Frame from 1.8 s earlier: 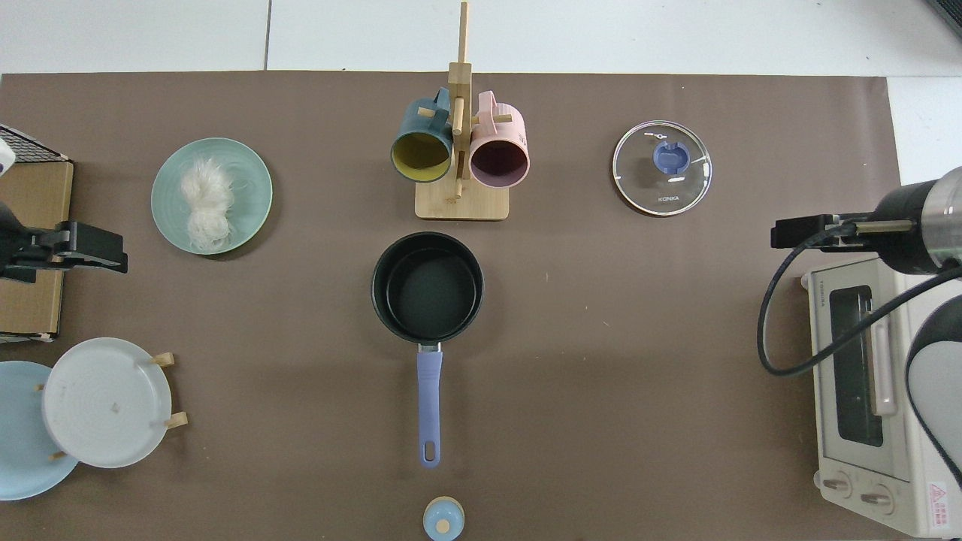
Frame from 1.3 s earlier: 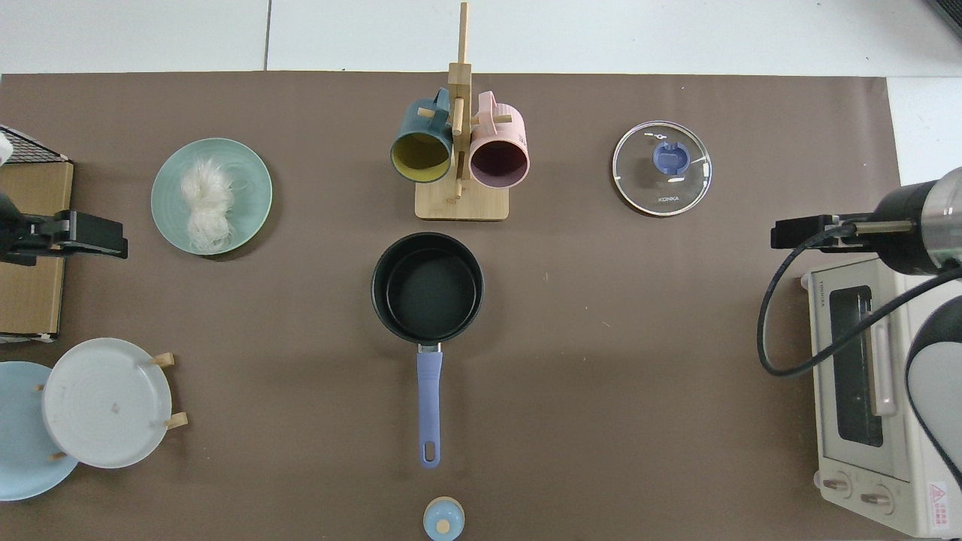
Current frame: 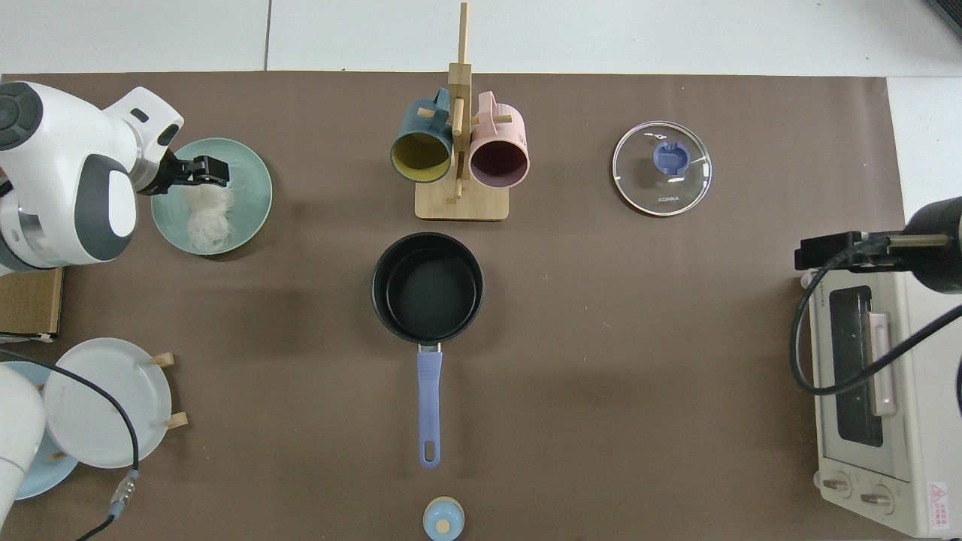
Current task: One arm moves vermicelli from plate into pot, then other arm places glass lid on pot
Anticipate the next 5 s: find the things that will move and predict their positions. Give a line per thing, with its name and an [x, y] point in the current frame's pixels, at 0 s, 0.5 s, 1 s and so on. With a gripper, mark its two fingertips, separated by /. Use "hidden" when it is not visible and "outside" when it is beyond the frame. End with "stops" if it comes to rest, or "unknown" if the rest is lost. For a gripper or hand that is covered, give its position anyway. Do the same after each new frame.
white vermicelli bundle: [207, 204] [207, 204] [200, 191] [275, 217] [378, 263] [423, 292] [431, 296] [431, 290] stops
robot's left gripper: [221, 182]/[166, 188] [234, 194]/[193, 198] [219, 180]/[194, 184] [266, 187]/[237, 195] [412, 241]/[385, 249] [435, 263]/[410, 270] [443, 276]/[421, 283] [430, 253]/[373, 267] [317, 225]/[245, 236] [163, 251]/[77, 255] [156, 252]/[73, 257]
robot's right gripper: [885, 264]/[804, 262] [888, 264]/[805, 263] [901, 262]/[819, 259] [831, 157]/[758, 158] [751, 136]/[689, 140] [729, 140]/[674, 143] [711, 140]/[658, 143] [694, 148]/[642, 151] [702, 150]/[650, 153] [688, 156]/[652, 158] [683, 152]/[648, 154]

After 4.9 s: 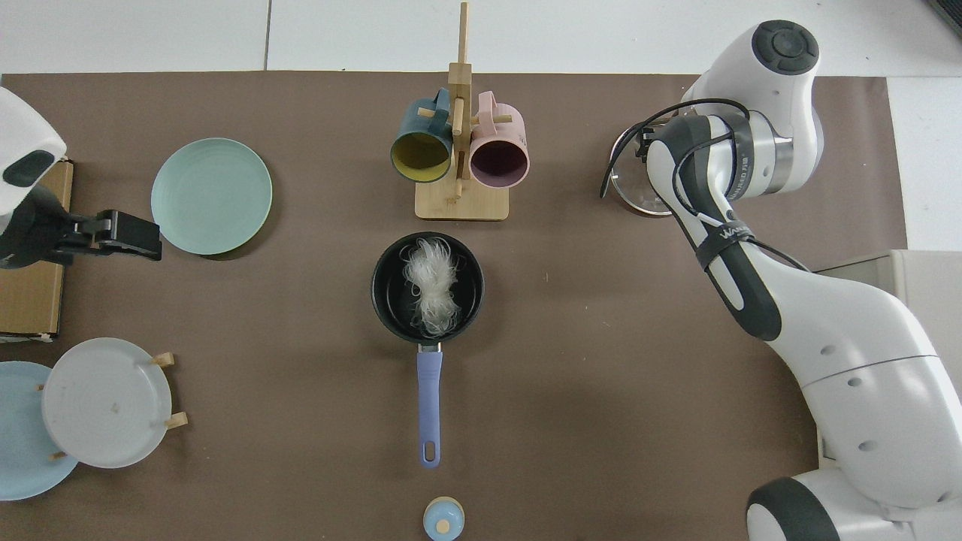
glass lid with blue knob: [657, 168] [653, 176] [583, 226] [487, 276] hidden hidden hidden hidden hidden hidden hidden
robot's right gripper: [683, 155]/[648, 157] [696, 155]/[656, 154] [615, 222]/[572, 216] [520, 266]/[476, 260] [478, 271]/[435, 265] [455, 279]/[414, 275] [451, 280]/[410, 276] [441, 284]/[400, 281] [447, 279]/[406, 275] stops

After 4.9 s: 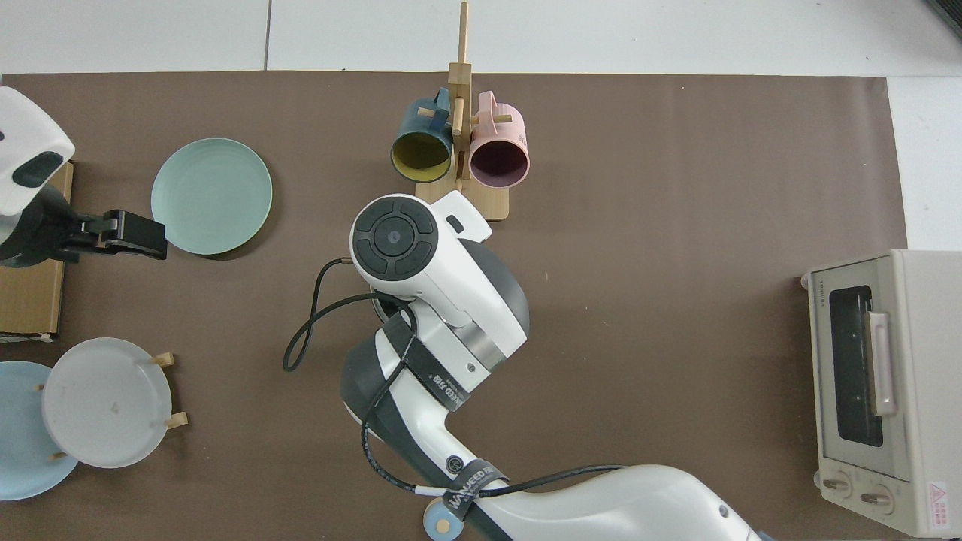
robot's right gripper: [450, 276]/[409, 273] [450, 276]/[409, 272] [450, 276]/[409, 272] [458, 275]/[399, 270] [459, 271]/[400, 265] [490, 239]/[425, 233] [528, 208]/[469, 205] [500, 222]/[444, 223] [499, 224]/[444, 225] stops

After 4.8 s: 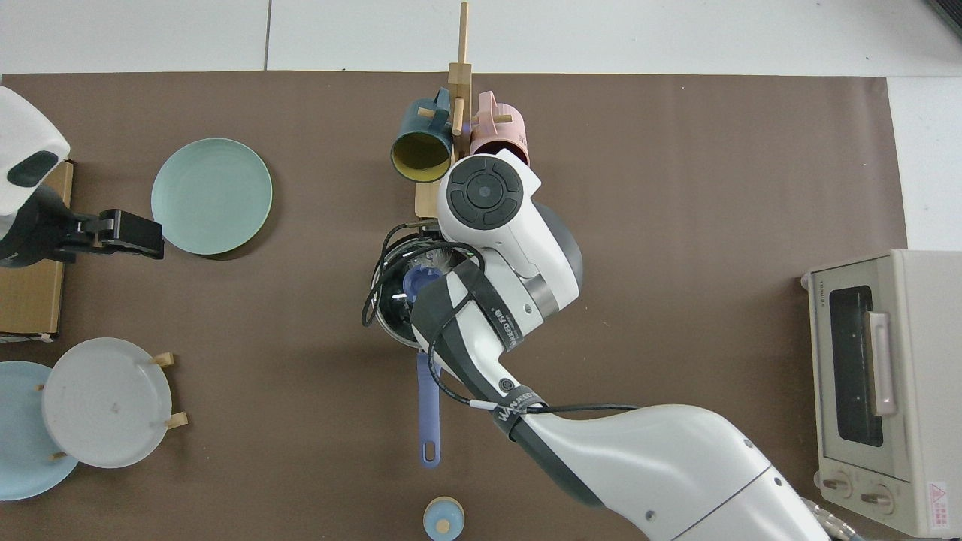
robot's right gripper: [497, 232]/[444, 234] [501, 226]/[447, 227] [502, 227]/[448, 227] [517, 233]/[460, 233] [525, 264]/[469, 261] [528, 287]/[472, 282] [524, 290]/[468, 284] [525, 288]/[468, 282] [513, 287]/[454, 282] [474, 311]/[412, 308] [446, 320]/[413, 318]

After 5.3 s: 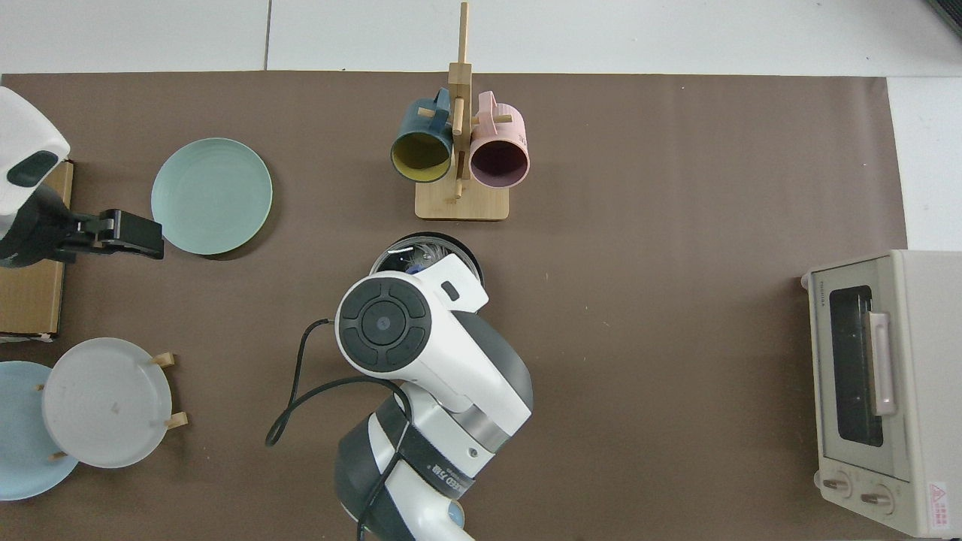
robot's right gripper: [426, 329]/[414, 327] [414, 330]/[411, 330] [408, 324]/[406, 323] [407, 322]/[405, 321] [408, 321]/[407, 321] [408, 321]/[407, 321] [406, 319]/[404, 318] [425, 324]/[420, 323] [503, 274]/[501, 274] [636, 232]/[604, 227] [841, 207]/[760, 188]

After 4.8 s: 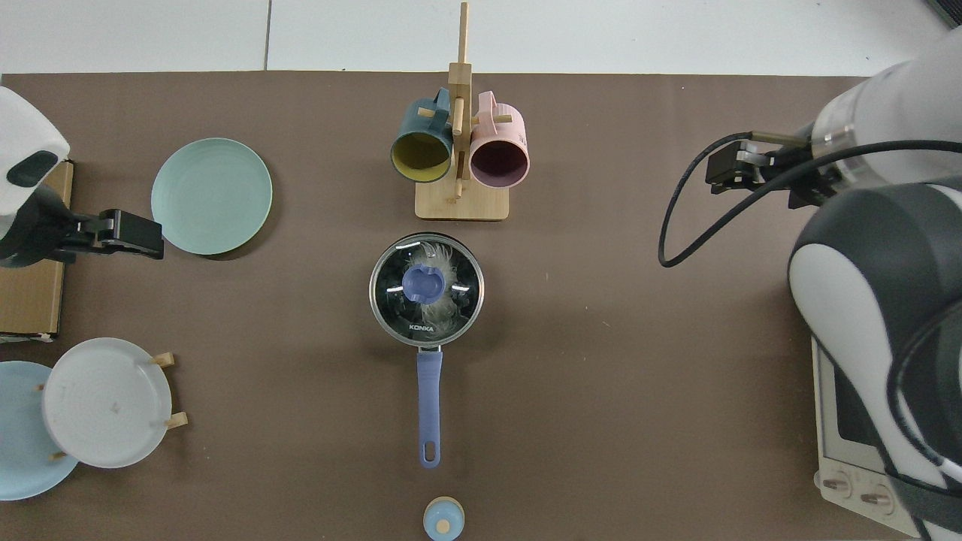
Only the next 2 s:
robot's right gripper: [797, 199]/[725, 185] [847, 245]/[767, 228] [817, 262]/[739, 248] [799, 266]/[723, 254] [799, 274]/[722, 262]

